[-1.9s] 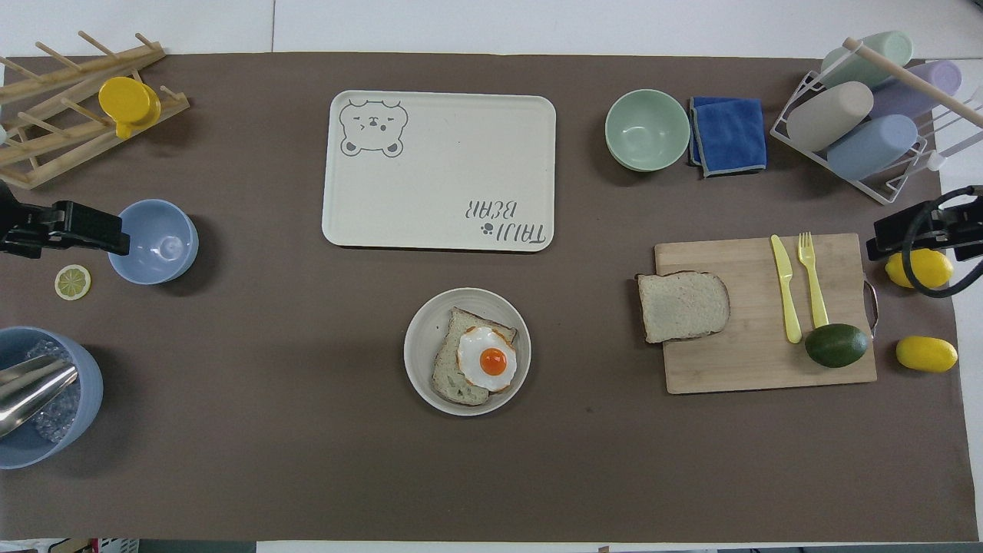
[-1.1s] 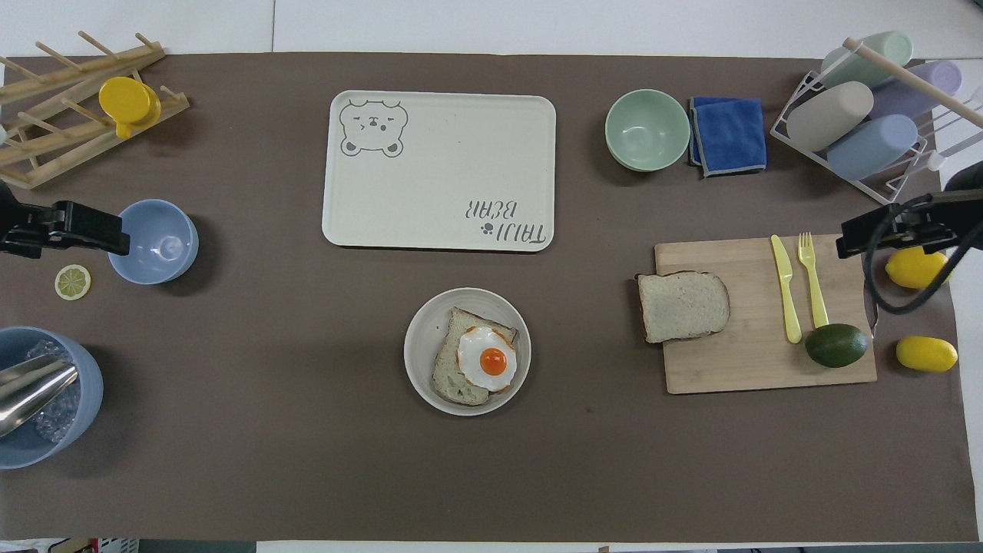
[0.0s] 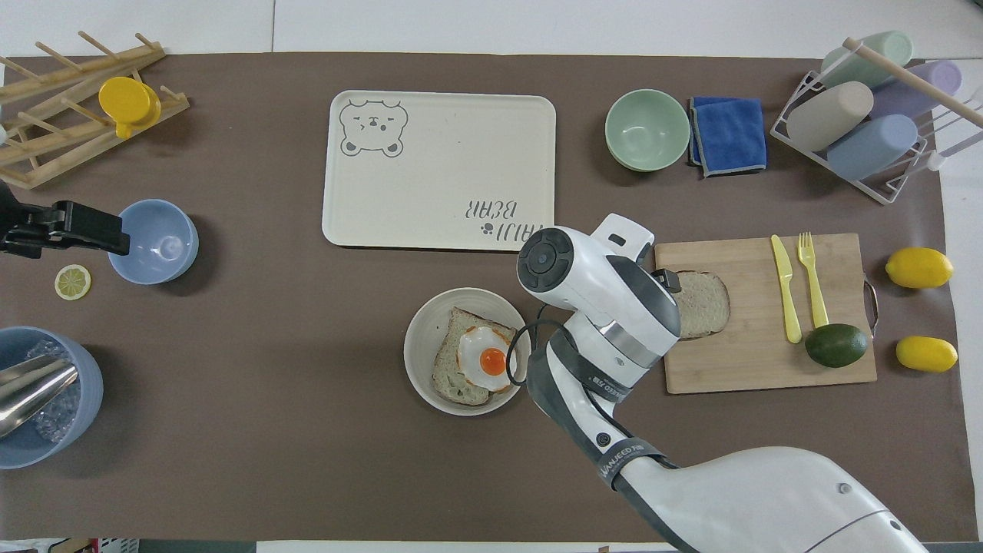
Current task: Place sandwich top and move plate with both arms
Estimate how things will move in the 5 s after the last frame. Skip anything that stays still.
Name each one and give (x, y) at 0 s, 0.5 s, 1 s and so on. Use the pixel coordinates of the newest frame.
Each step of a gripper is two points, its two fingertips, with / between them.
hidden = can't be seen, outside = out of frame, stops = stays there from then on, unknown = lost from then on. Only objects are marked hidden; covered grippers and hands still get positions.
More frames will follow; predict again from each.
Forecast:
plain bread slice: (682, 306) (684, 306) (690, 304) (568, 310) (507, 338) (484, 349) (478, 343) (468, 338) stops
robot's left gripper: (118, 243)/(34, 247) (118, 243)/(34, 247) (118, 243)/(34, 247) (118, 243)/(34, 247) (118, 243)/(34, 247) (118, 243)/(34, 247) (122, 244)/(38, 247) (119, 244)/(35, 248) (133, 260)/(50, 264) (246, 307)/(175, 315) (370, 338)/(314, 348)
robot's right gripper: (663, 291)/(611, 304) (680, 294)/(630, 310) (666, 302)/(652, 307) (553, 311)/(549, 313) (493, 338)/(488, 339) (473, 347)/(468, 349) (459, 341)/(440, 346) (478, 312)/(418, 324) (730, 227)/(657, 225) (893, 239)/(812, 238) (916, 254)/(834, 253)

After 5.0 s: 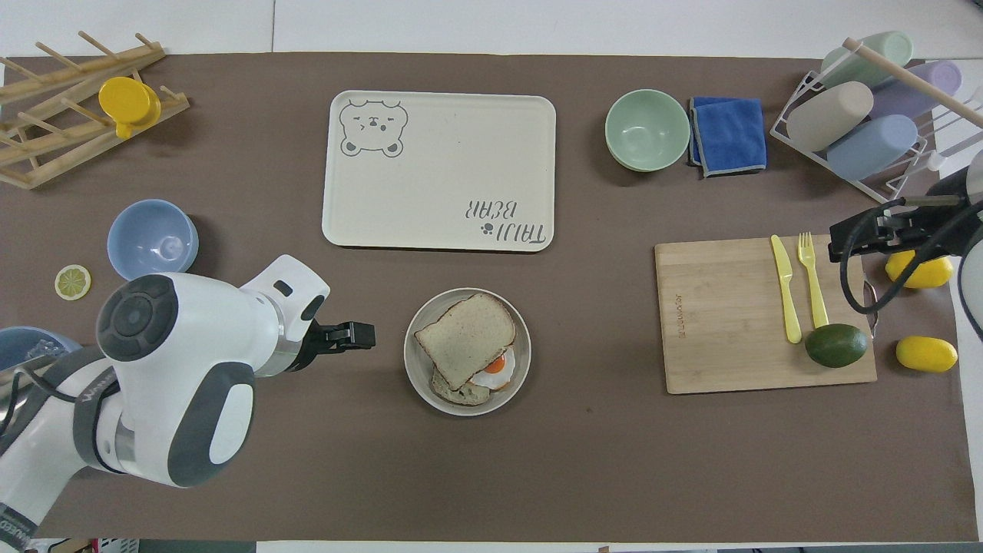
plain bread slice: (465, 338) (465, 338) (465, 338) (465, 338) (462, 340) (442, 317) (406, 243) (413, 146) stops
round white plate: (467, 352) (467, 352) (467, 352) (467, 352) (464, 357) (442, 336) (409, 266) (418, 166) stops
bread slice with egg topping: (472, 358) (472, 358) (472, 358) (471, 358) (467, 363) (443, 343) (411, 275) (419, 175) stops
fried egg: (487, 358) (487, 358) (487, 358) (487, 358) (484, 365) (462, 345) (432, 275) (438, 177) stops
robot's left gripper: (364, 337)/(307, 347) (410, 344)/(359, 352) (416, 355)/(373, 361) (422, 365)/(388, 370) (415, 371)/(409, 372) (408, 364)/(405, 364) (341, 274)/(338, 275) (356, 178)/(354, 179) (356, 170)/(354, 170) (354, 160)/(325, 165) (209, 136)/(146, 149)
robot's right gripper: (915, 254)/(834, 253) (955, 255)/(873, 251) (963, 250)/(881, 251) stops

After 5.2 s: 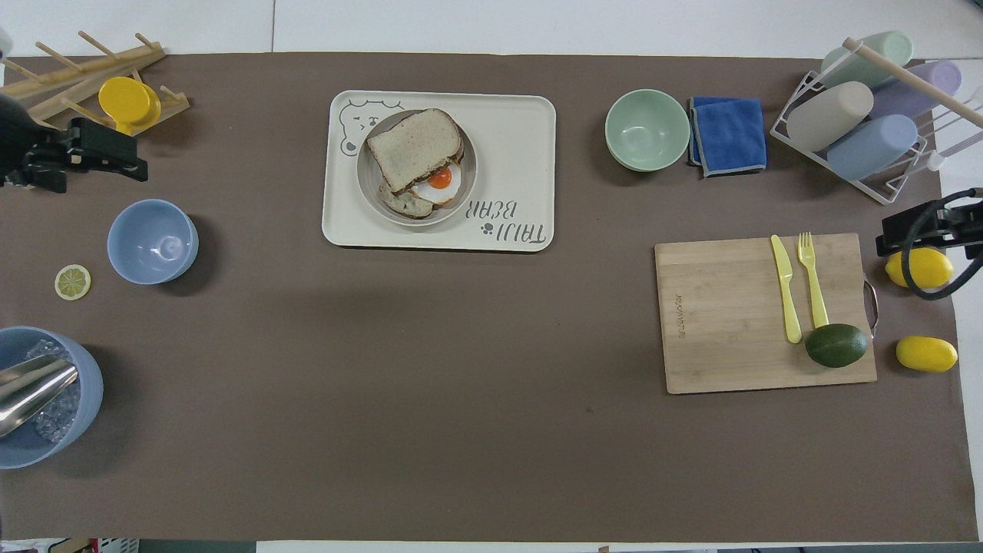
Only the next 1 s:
robot's left gripper: (141, 166)/(65, 178) (105, 247)/(20, 258) (126, 257)/(44, 266)

